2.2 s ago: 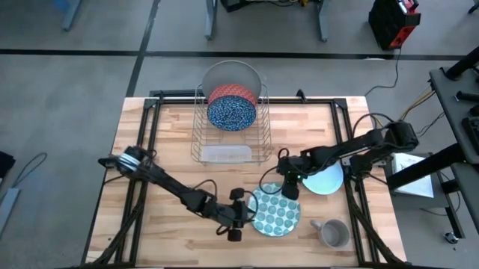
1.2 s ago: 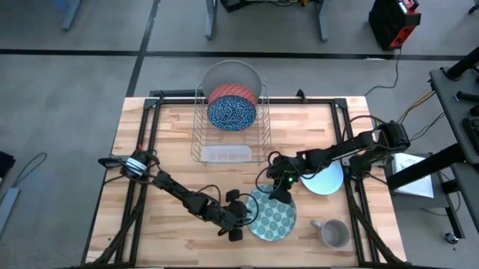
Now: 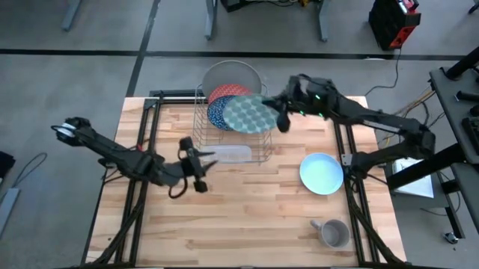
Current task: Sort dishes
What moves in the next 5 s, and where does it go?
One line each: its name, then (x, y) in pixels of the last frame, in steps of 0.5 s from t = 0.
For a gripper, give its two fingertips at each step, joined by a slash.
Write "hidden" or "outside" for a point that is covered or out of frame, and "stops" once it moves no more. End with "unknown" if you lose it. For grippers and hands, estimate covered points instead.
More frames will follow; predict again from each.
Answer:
teal patterned plate: (251, 114) (238, 102) (235, 104) (233, 109) (233, 112) (233, 115) stops
left gripper: (218, 161)/(216, 152) (213, 139)/(209, 132) (208, 118)/(203, 112) (206, 106)/(199, 100) (206, 102)/(200, 94) (210, 98)/(204, 90) (213, 100)/(208, 91) (216, 103)/(211, 93) (216, 103)/(212, 93) (226, 114)/(225, 106) (232, 129)/(231, 120)
right gripper: (263, 103)/(263, 101) (250, 93)/(252, 91) (246, 94)/(248, 93) (244, 99)/(246, 97) (243, 102)/(245, 101) (242, 105)/(244, 104) (242, 107)/(245, 104) (243, 109)/(246, 104) (246, 109)/(248, 103) (272, 116)/(275, 111) (290, 140)/(290, 132)

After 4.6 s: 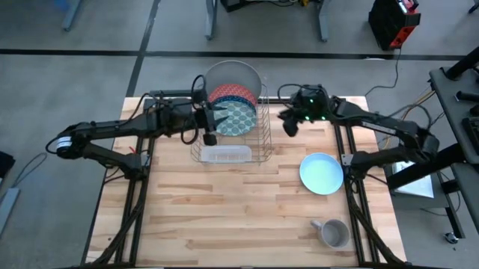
light blue plate: (321, 173) (321, 173) (321, 173) (321, 173) (316, 175) (305, 177) (295, 180) (287, 177) (279, 179) (272, 184) (267, 182)
left gripper: (228, 117)/(228, 108) (233, 132)/(232, 123) (236, 146)/(236, 138) (237, 156)/(237, 148) (237, 161)/(238, 153) (238, 162)/(238, 154) (239, 163)/(239, 155) (240, 163)/(240, 155) (244, 171)/(246, 162) (251, 184)/(254, 175) (251, 188)/(255, 182)
right gripper: (278, 117)/(280, 112) (293, 146)/(293, 137) (303, 169)/(301, 159) (306, 176)/(303, 167) (301, 180)/(299, 175) (295, 186)/(294, 182) (289, 191)/(289, 188) (283, 192)/(284, 188) (281, 196)/(282, 192) (281, 203)/(283, 198) (279, 199)/(280, 194)

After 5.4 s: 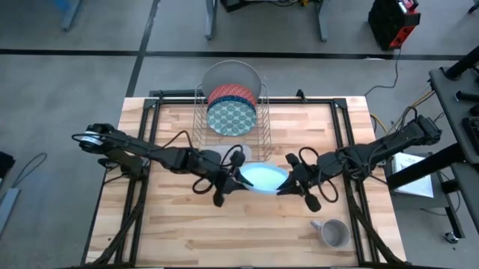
light blue plate: (263, 179) (261, 161) (258, 144) (265, 141) (264, 135) (263, 105) (251, 114) (239, 123) (230, 130) (230, 131) (231, 154)
left gripper: (250, 189)/(254, 186) (250, 176)/(253, 173) (249, 163)/(253, 160) (256, 160)/(261, 157) (253, 154)/(256, 148) (238, 138)/(234, 123) (234, 128)/(230, 112) (230, 117)/(225, 100) (227, 108)/(222, 91) (228, 109)/(223, 92) (225, 115)/(221, 99)
right gripper: (276, 194)/(277, 189) (284, 175)/(286, 169) (291, 156)/(295, 148) (283, 142)/(289, 136) (275, 130)/(279, 128) (276, 102)/(279, 101) (263, 109)/(266, 107) (250, 116)/(252, 114) (240, 122)/(242, 119) (240, 124)/(242, 115) (246, 128)/(248, 118)

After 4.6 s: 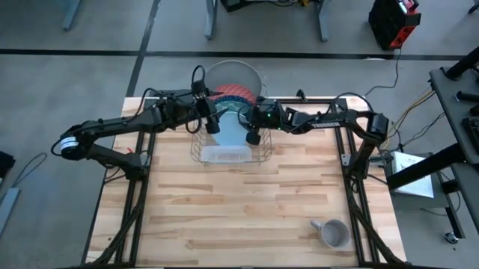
light blue plate: (230, 131) (231, 160) (232, 180) (233, 185) (233, 185) (233, 185) (232, 186) (229, 189) (231, 198) (239, 190) (247, 134)
left gripper: (228, 109)/(224, 93) (224, 116)/(220, 101) (220, 122)/(217, 108) (216, 139)/(214, 127) (213, 171)/(211, 162) (211, 191)/(209, 184) (213, 197)/(212, 190) (218, 199)/(216, 193) (219, 193)/(218, 189) (212, 176)/(212, 173) (196, 145)/(198, 142)
right gripper: (240, 124)/(242, 114) (247, 129)/(250, 119) (255, 131)/(257, 120) (264, 141)/(266, 132) (270, 167)/(271, 159) (264, 185)/(265, 177) (255, 192)/(257, 184) (247, 193)/(248, 186) (244, 191)/(244, 186) (250, 173)/(250, 170) (264, 120)/(263, 117)

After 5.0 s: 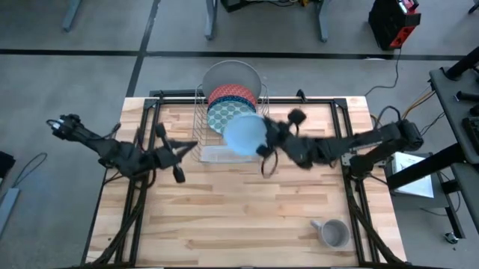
light blue plate: (247, 134) (239, 107) (236, 112) (231, 119) (230, 117) (232, 123) (234, 128) (235, 131) (235, 142) (234, 159) (233, 176)
left gripper: (196, 145)/(198, 142) (204, 123)/(204, 121) (194, 101)/(192, 98) (199, 96)/(198, 91) (202, 92)/(202, 86) (205, 92)/(206, 86) (207, 93)/(209, 87) (208, 93)/(211, 88) (209, 112)/(211, 106) (209, 142)/(210, 136) (209, 173)/(209, 166)
right gripper: (264, 120)/(263, 117) (254, 93)/(254, 89) (249, 99)/(248, 95) (243, 106)/(243, 103) (242, 104)/(243, 101) (242, 109)/(243, 106) (241, 112)/(243, 108) (241, 113)/(243, 108) (248, 121)/(250, 116) (260, 134)/(263, 128) (272, 147)/(276, 141)

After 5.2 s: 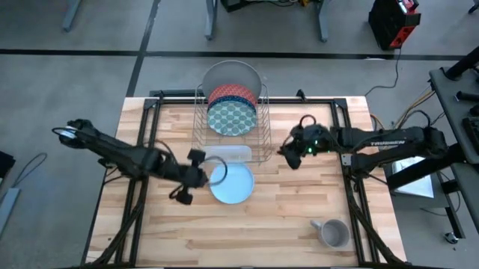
light blue plate: (232, 182) (232, 182) (232, 182) (232, 184) (231, 188) (234, 191) (239, 193) (242, 195) (242, 198) (251, 173) (261, 142)
left gripper: (210, 185)/(209, 178) (214, 192)/(213, 185) (218, 199)/(218, 192) (221, 204)/(221, 197) (222, 206)/(222, 199) (225, 207)/(225, 201) (229, 208)/(228, 202) (231, 209)/(230, 204) (232, 211)/(230, 205) (227, 201)/(226, 195) (220, 187)/(221, 183)
right gripper: (277, 152)/(281, 146) (268, 166)/(272, 159) (259, 179)/(263, 173) (254, 189)/(258, 183) (253, 196)/(257, 190) (256, 195)/(261, 190) (262, 191)/(267, 185) (262, 190)/(267, 185) (253, 195)/(257, 193) (260, 172)/(263, 170) (272, 142)/(275, 140)

